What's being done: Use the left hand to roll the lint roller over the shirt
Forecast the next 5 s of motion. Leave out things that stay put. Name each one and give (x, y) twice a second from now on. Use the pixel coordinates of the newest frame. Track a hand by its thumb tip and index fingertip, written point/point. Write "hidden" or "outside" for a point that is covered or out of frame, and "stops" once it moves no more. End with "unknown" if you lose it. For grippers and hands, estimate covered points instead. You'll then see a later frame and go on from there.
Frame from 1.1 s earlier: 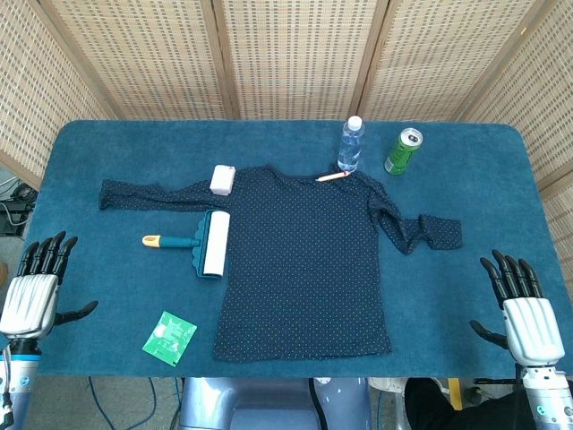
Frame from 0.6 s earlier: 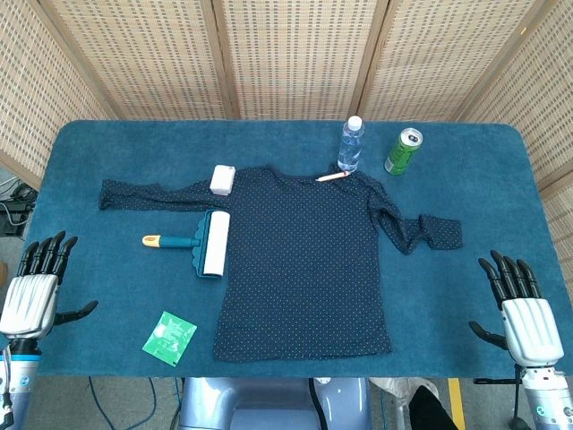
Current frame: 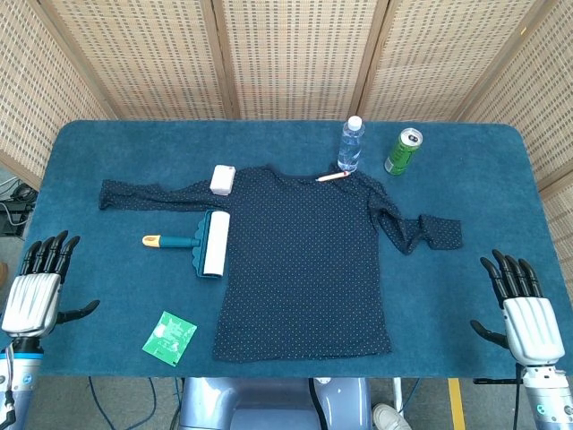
teal lint roller: (201, 243) (201, 243) (201, 243) (201, 243) (201, 243) (203, 242) (206, 239) (221, 229) (231, 233) (241, 243) (265, 250)
left robot hand: (98, 301)/(79, 236) (112, 281)/(98, 221) (134, 256)/(128, 216) (151, 243)/(149, 220) (164, 245)/(164, 226) (172, 249)/(173, 231) (178, 251)/(178, 234) (191, 239)/(191, 225) (201, 240)/(206, 225) (215, 248)/(223, 233) (244, 255)/(252, 242)
right robot hand: (472, 322)/(482, 259) (476, 318)/(488, 255) (481, 314)/(495, 251) (483, 312)/(498, 249) (485, 311)/(500, 249) (486, 311)/(502, 248) (487, 310)/(504, 247) (491, 309)/(510, 246) (493, 309)/(513, 246) (490, 309)/(509, 246) (487, 310)/(506, 246)

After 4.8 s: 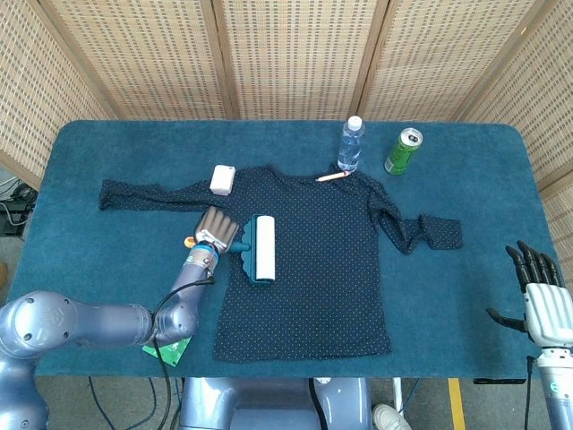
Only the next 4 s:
teal lint roller: (249, 247) (290, 255) (268, 252) (230, 241) (258, 243) (280, 250) (239, 242) (218, 241) (213, 242)
left robot hand: (225, 251)/(234, 238) (272, 262)/(278, 248) (249, 257)/(254, 243) (207, 246)/(213, 232) (236, 250)/(242, 237) (257, 256)/(264, 242) (214, 249)/(220, 236) (186, 252)/(194, 233) (173, 257)/(184, 202)
right robot hand: (488, 310)/(507, 246) (486, 310)/(505, 246) (484, 312)/(500, 249) (479, 314)/(493, 251) (482, 312)/(497, 249) (483, 312)/(498, 250) (478, 315)/(490, 252) (471, 317)/(482, 254) (471, 317)/(483, 254)

